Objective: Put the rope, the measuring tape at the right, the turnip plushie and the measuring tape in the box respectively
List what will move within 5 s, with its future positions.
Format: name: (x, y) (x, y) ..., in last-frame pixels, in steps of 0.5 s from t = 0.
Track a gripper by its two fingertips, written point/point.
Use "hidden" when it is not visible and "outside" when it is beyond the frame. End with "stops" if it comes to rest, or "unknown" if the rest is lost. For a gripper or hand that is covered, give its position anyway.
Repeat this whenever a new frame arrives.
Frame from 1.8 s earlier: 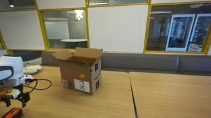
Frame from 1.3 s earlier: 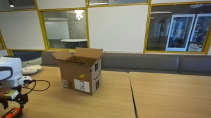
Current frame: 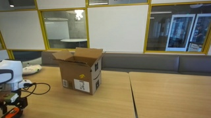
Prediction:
orange and black measuring tape: (12, 115) (12, 115) (13, 115) (14, 114) (20, 109) (32, 91) (35, 74) (36, 61) (48, 50) (65, 50) (77, 51)
gripper: (21, 113)/(6, 113) (20, 114)/(5, 113) (21, 115)/(7, 114) (21, 115)/(9, 114) (27, 109)/(16, 108) (39, 91)/(29, 91) (42, 74)/(31, 75) (43, 59)/(32, 60) (55, 49)/(44, 49) (72, 51)/(61, 50) (83, 52)/(73, 50)

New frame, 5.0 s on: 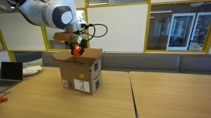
gripper: (83, 52)/(73, 50) (86, 57)/(77, 56) (89, 63)/(80, 62) (89, 60)/(80, 59) (89, 57)/(80, 56) (87, 51)/(78, 51) (83, 49)/(72, 50) (77, 58)/(63, 59) (71, 71)/(51, 70) (67, 73)/(44, 72) (67, 74)/(43, 73)

